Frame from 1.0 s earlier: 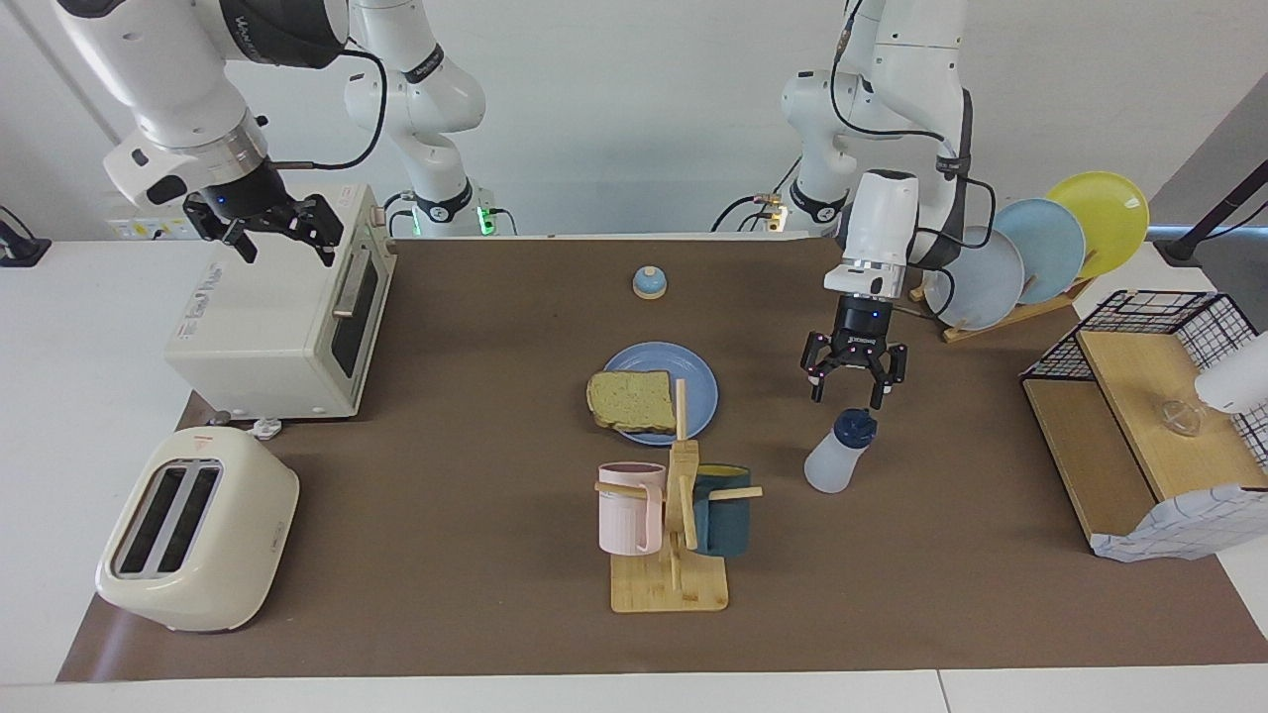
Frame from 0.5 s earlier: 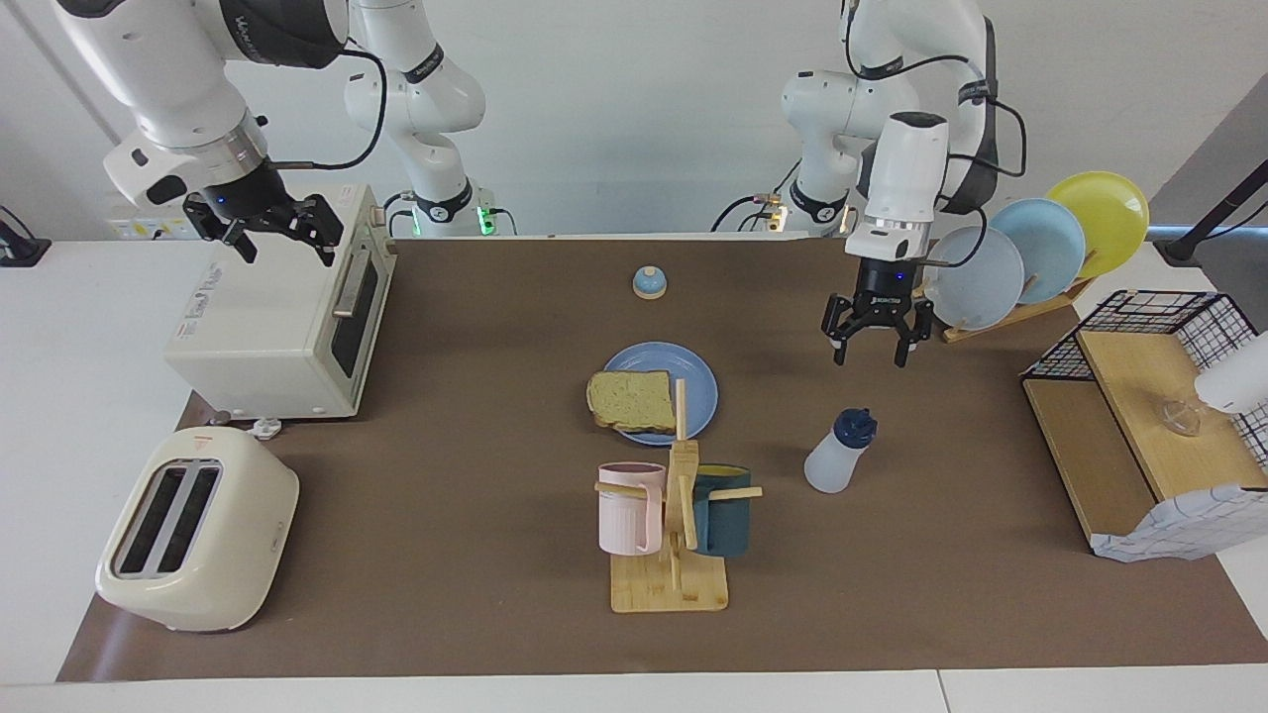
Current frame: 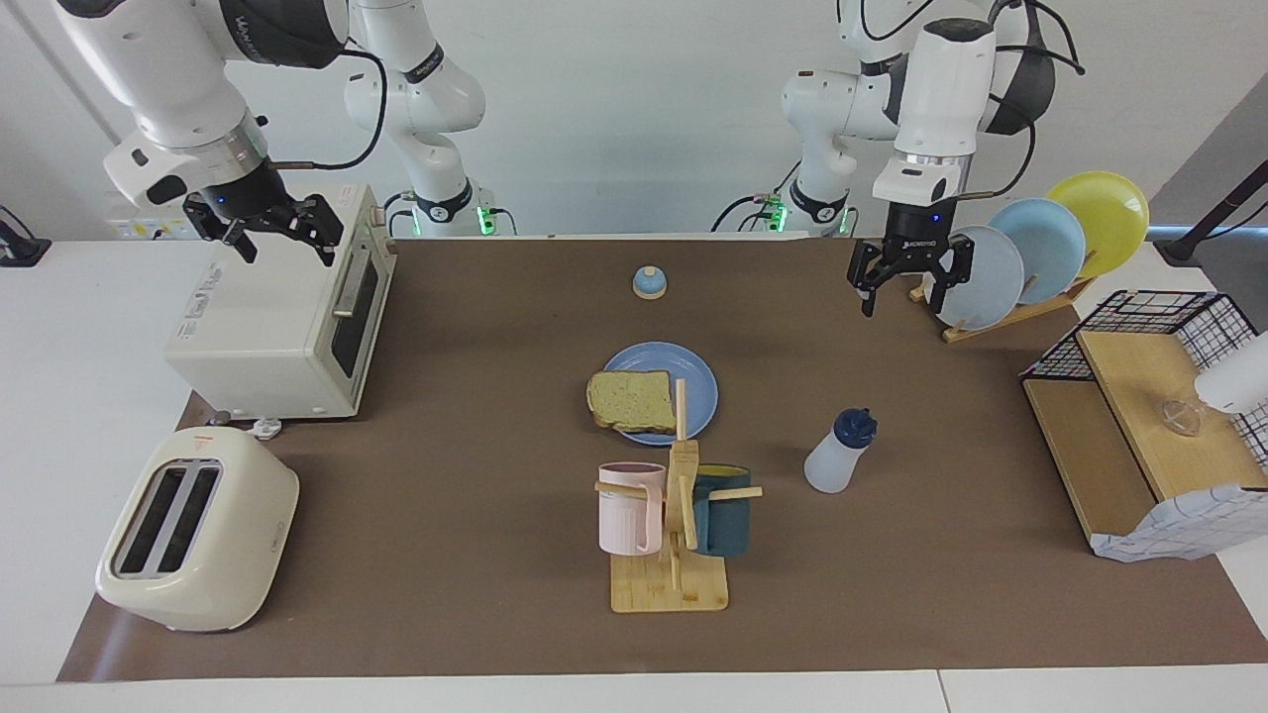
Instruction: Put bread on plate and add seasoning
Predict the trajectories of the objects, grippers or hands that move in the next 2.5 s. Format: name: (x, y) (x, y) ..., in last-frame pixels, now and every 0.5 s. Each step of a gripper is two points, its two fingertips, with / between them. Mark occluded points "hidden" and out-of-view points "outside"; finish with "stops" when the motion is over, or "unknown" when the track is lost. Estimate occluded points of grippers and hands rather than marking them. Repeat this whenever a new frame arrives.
robot's left gripper: (879, 306)/(943, 301) (908, 268)/(975, 259) (941, 251)/(1008, 238) (953, 247)/(1018, 239) (932, 277)/(996, 271) (925, 282)/(988, 276)

